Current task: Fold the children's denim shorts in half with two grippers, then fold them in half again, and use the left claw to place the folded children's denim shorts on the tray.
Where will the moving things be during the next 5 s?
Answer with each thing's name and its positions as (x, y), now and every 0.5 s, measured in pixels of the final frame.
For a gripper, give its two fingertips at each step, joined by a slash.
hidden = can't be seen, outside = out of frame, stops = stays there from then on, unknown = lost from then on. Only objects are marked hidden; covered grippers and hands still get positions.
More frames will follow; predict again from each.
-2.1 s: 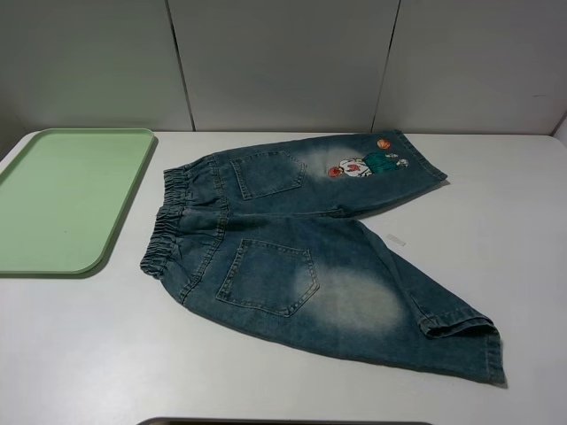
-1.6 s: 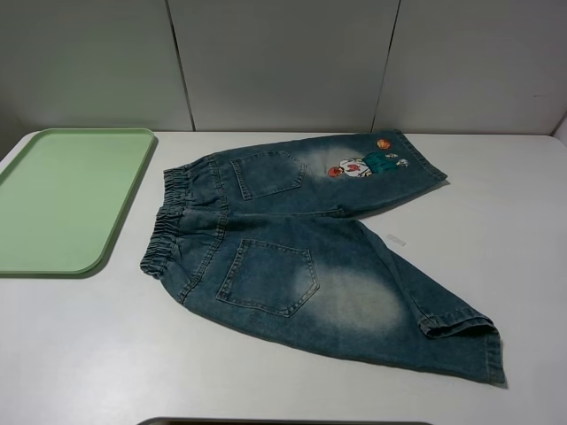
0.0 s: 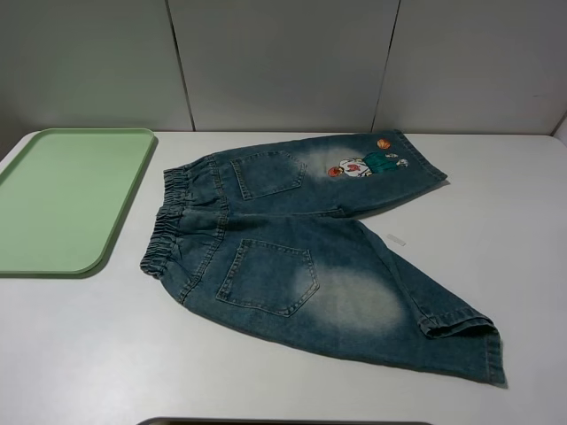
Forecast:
left gripper: outside outside outside outside (46, 274)/(48, 169) (102, 280)/(102, 188) (130, 287)/(133, 206) (152, 278)/(153, 205) (172, 259)/(168, 192) (182, 249)/(173, 183) (192, 239)/(178, 175)
right gripper: outside outside outside outside (533, 327)/(561, 237) (506, 363)/(529, 271) (499, 378)/(509, 292) (481, 402)/(476, 317) (464, 414)/(458, 329) (467, 419)/(457, 335) (470, 423)/(455, 341)

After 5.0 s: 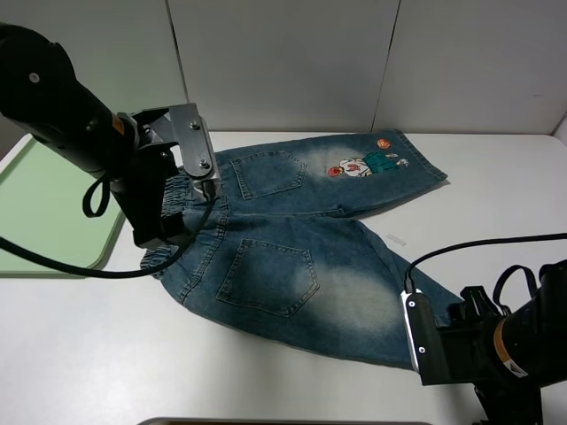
children's denim shorts: (304, 249) (304, 249) (304, 249) (306, 247) (306, 247) (306, 247) (306, 247) (305, 247) (303, 240) (299, 221) (304, 204)
left gripper: (192, 239)/(178, 175) (202, 224)/(184, 163) (204, 220)/(186, 160) (202, 223)/(186, 163) (168, 289)/(178, 220) (158, 311)/(181, 245) (164, 320)/(189, 260) (168, 299)/(179, 272) (166, 272)/(169, 265) (155, 237)/(157, 229) (152, 218)/(154, 210)
right gripper: (470, 423)/(455, 341) (482, 411)/(459, 335) (483, 388)/(466, 344) (483, 356)/(479, 348) (483, 356)/(479, 348) (483, 356)/(479, 348) (478, 356)/(475, 348) (477, 356)/(474, 348) (478, 330)/(476, 322) (482, 265)/(482, 256) (490, 202)/(493, 194)

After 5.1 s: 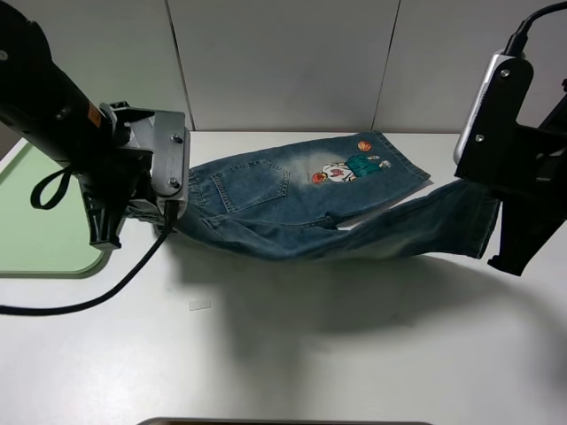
children's denim shorts: (306, 200) (314, 199) (292, 193) (267, 183) (270, 185) stops
left gripper: (152, 215)/(154, 207) (148, 181)/(146, 173) (124, 179)/(120, 171) (112, 178)/(109, 170) (131, 177)/(126, 168) (140, 164)/(128, 148) (149, 152)/(131, 129) (155, 126)/(133, 95) (151, 78)/(133, 40) outside outside
right gripper: (493, 188)/(495, 179) (505, 184)/(508, 175) (458, 159)/(461, 151) (417, 124)/(421, 116) (407, 129)/(411, 122) (405, 118)/(412, 112) (403, 108)/(413, 103) (408, 81)/(421, 81) (428, 28)/(442, 35) outside outside

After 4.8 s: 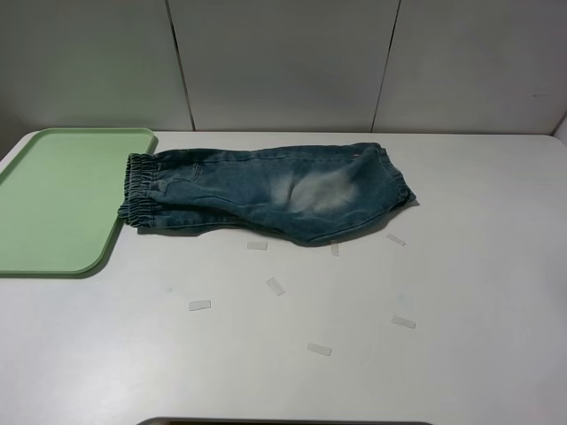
right gripper: outside outside outside outside outside outside outside (414, 88)/(497, 84) (393, 125)/(459, 124) (373, 161)/(421, 164) (380, 175)/(425, 177)

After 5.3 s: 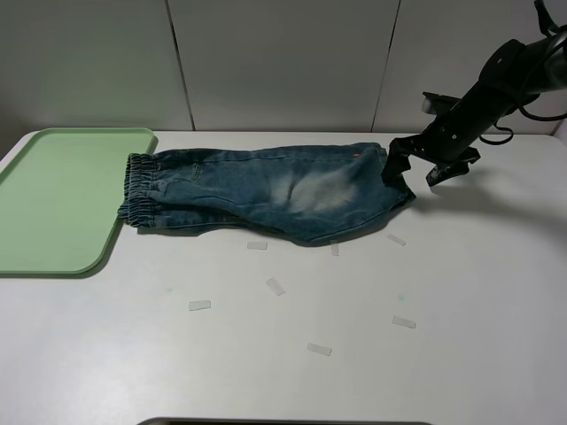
children's denim shorts: (268, 189) (268, 189) (266, 191) (299, 200) (345, 205) (389, 209) (364, 207) (354, 208) (347, 210) stops
right gripper: (385, 182)/(430, 185) (372, 180)/(413, 189) (371, 190)/(383, 194) (415, 207)/(421, 207) (433, 198)/(439, 197) (437, 183)/(443, 182) (356, 190)/(362, 189) (326, 190)/(333, 189) (282, 188)/(304, 190) (249, 178)/(294, 175) (267, 166)/(319, 158)

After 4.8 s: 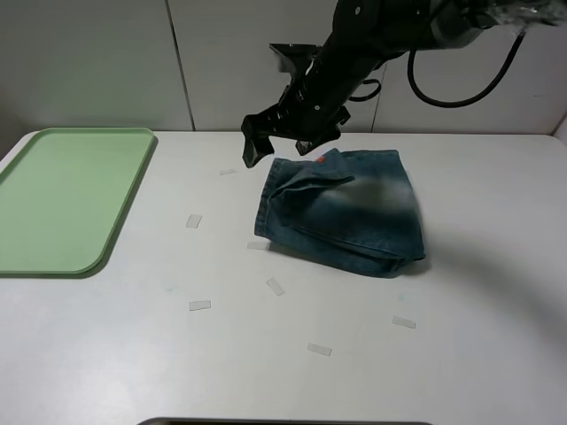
right gripper: (249, 166)/(300, 154) (286, 166)/(338, 162) (324, 166)/(377, 170) (319, 170)/(369, 177) (306, 170)/(356, 175) (301, 171)/(351, 175) (297, 171)/(347, 175) (308, 171)/(358, 173) (299, 168)/(350, 173) (282, 171)/(332, 174) (255, 155)/(307, 157)

